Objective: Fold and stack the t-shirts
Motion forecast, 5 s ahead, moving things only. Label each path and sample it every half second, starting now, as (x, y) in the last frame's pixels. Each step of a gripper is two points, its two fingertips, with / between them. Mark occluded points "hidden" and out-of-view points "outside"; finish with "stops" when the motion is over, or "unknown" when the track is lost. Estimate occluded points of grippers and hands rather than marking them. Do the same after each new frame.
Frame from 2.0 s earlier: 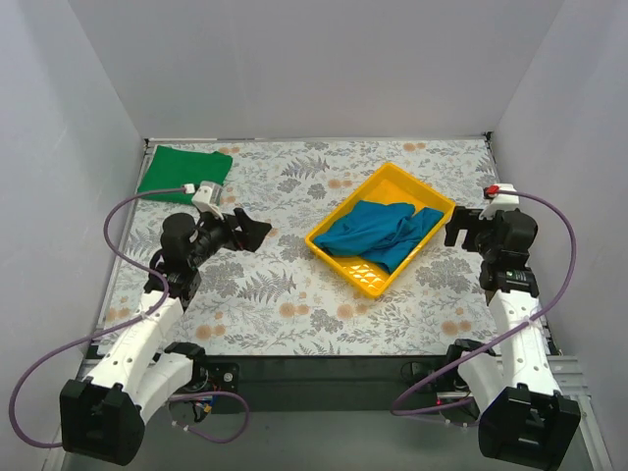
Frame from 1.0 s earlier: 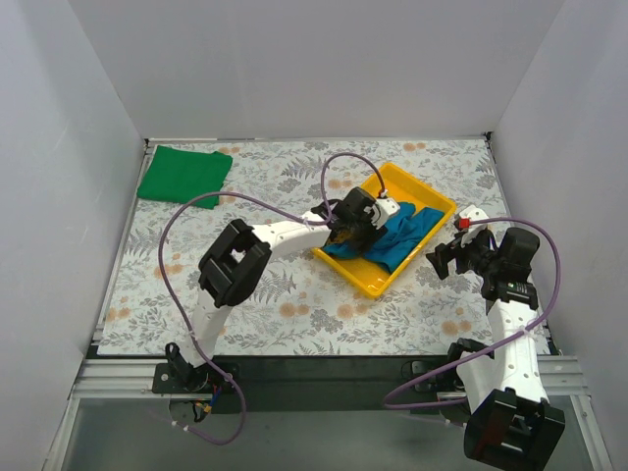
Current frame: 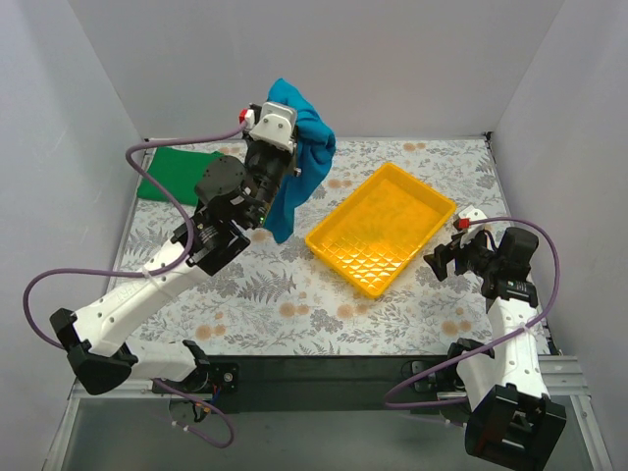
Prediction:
teal t-shirt: (298, 157) (296, 227) (285, 260) stops
yellow plastic tray: (381, 230) (381, 230) (381, 230) (381, 230) (381, 230) (384, 231) (402, 241) (409, 242) (410, 242) (426, 235) (446, 198)
robot's left gripper: (296, 118)/(300, 120) (268, 192)/(272, 193) (246, 216)/(280, 224) (237, 235)/(273, 244) (241, 235)/(277, 246) stops
robot's right gripper: (425, 255)/(451, 237) (424, 255)/(450, 237) (418, 264)/(440, 243) (422, 249)/(443, 233) (411, 240)/(437, 238) (413, 244)/(428, 246) (466, 213)/(470, 213) (431, 212)/(457, 196) (358, 245)/(383, 231) (378, 237)/(386, 232) (426, 224)/(429, 219)

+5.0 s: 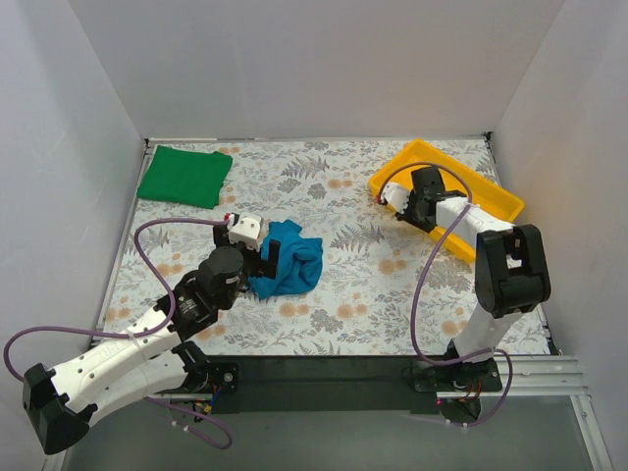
teal t-shirt: (286, 262) (286, 262) (286, 262) (286, 262) (286, 262) (286, 262) (286, 260) (300, 249) (307, 242) (324, 236) (401, 236)
yellow plastic tray: (446, 200) (436, 170) (435, 160) stops
robot's left gripper: (243, 235)/(278, 246) (245, 237)/(280, 248) (246, 239)/(281, 250) (256, 241)/(291, 256) (268, 249)/(298, 257) (272, 246)/(297, 251) (289, 248)/(292, 249) (301, 218)/(303, 219) (303, 220)/(306, 221) (299, 220)/(302, 222) (309, 242)/(311, 243)
robot's right gripper: (423, 226)/(426, 220) (438, 204)/(439, 199) (441, 190)/(444, 177) (422, 210)/(434, 180) (388, 257)/(403, 231) (398, 271)/(413, 246) (397, 273)/(411, 248) (362, 260)/(365, 230) (336, 253)/(338, 233) (362, 194)/(362, 194) (401, 173)/(401, 173)

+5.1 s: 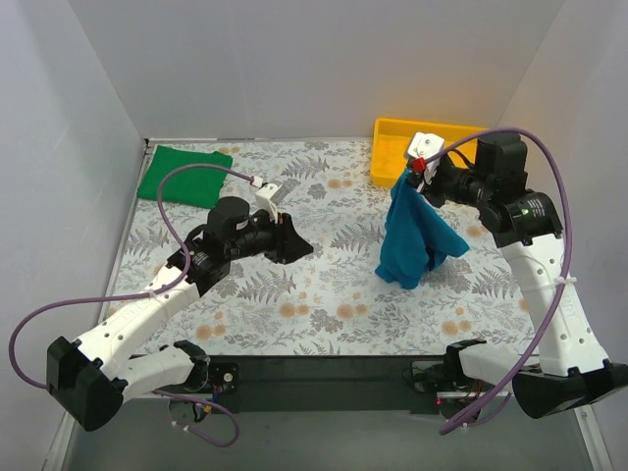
teal t-shirt: (416, 236) (399, 243) (394, 246) (394, 241) (384, 196) (373, 194) (347, 165) (340, 146) (336, 127) (331, 119) (324, 225)
robot's left gripper: (307, 244)/(313, 248) (327, 280)/(341, 284) (361, 276)/(375, 280) (364, 266)/(365, 266) (330, 172)/(332, 174) (301, 147)/(304, 149) (268, 113)/(272, 114) (248, 86)/(252, 87) (255, 103)/(259, 104) (243, 61)/(248, 62) (273, 264)/(283, 269)
robot's right gripper: (402, 178)/(402, 178) (411, 184)/(411, 184) (411, 193)/(411, 193) (418, 191)/(418, 191) (467, 117)/(467, 117) (471, 103)/(471, 103) (436, 83)/(436, 83) (455, 65)/(455, 65) (420, 92)/(420, 92) (438, 68)/(438, 68) (406, 302)/(406, 277)

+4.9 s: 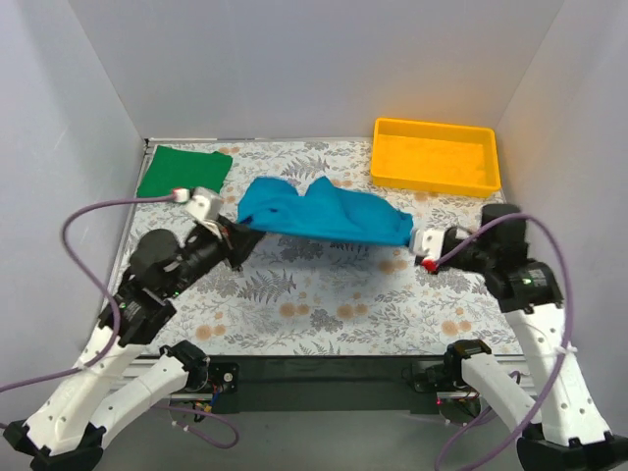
teal t-shirt: (322, 214) (329, 256) (329, 256) (331, 256) (373, 271) stops
robot's left gripper: (264, 226)/(266, 227) (256, 257)/(281, 266) (261, 277)/(288, 270) (252, 274)/(275, 263) (256, 276)/(279, 265) (268, 279)/(287, 270) (262, 276)/(280, 267) (251, 278)/(269, 268) (252, 281)/(272, 270) stops
robot's right gripper: (403, 244)/(403, 241) (403, 285)/(406, 258) (409, 248)/(423, 240) (423, 241)/(423, 241) (482, 298)/(502, 284) (405, 287)/(412, 267) (352, 320)/(349, 302) (309, 355)/(309, 355) (357, 298)/(351, 281) (357, 311)/(350, 299) (360, 316)/(350, 301)

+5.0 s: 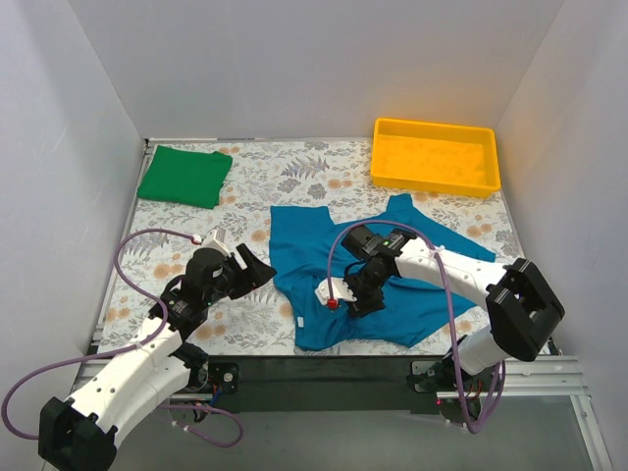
teal t-shirt: (372, 275) (372, 275) (372, 280) (372, 280) (372, 280) (374, 282) (377, 284) (381, 286) (381, 286) (379, 286) (375, 286)
robot's left gripper: (256, 279)/(275, 269) (256, 279)/(274, 269) (255, 281)/(275, 270) (259, 268)/(281, 256) (259, 239)/(277, 228) (255, 246)/(273, 237) (251, 245)/(269, 238) (247, 253)/(266, 247) stops
robot's right gripper: (360, 317)/(350, 300) (352, 308)/(352, 308) (355, 391)/(345, 385) (377, 233)/(381, 214) (413, 212)/(425, 208) (421, 225)/(430, 222) (464, 266)/(465, 265) (465, 234)/(480, 227) (457, 231)/(469, 227) (434, 224)/(434, 224) (440, 221)/(450, 216)

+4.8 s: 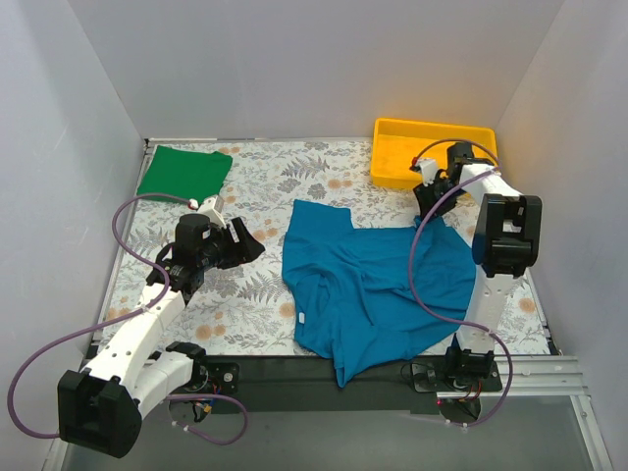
teal t-shirt: (375, 286) (375, 286) (375, 286) (376, 284) (378, 284) (378, 284) (378, 284) (376, 278) (367, 211) (351, 150) (324, 217)
robot's left gripper: (244, 252)/(264, 247) (244, 252)/(264, 247) (245, 254)/(264, 248) (263, 251)/(279, 242) (283, 206)/(295, 201) (290, 199)/(297, 197) (300, 204)/(302, 203) (286, 200)/(288, 199) (233, 120)/(235, 121) (31, 77)/(34, 80) (92, 78)/(95, 80)
robot's right gripper: (423, 222)/(432, 217) (440, 215)/(451, 211) (435, 215)/(439, 214) (444, 215)/(444, 215) (443, 212)/(443, 212) (440, 212)/(440, 212) (441, 212)/(441, 212) (441, 223)/(441, 223) (494, 121)/(494, 121) outside (590, 63)/(590, 63)

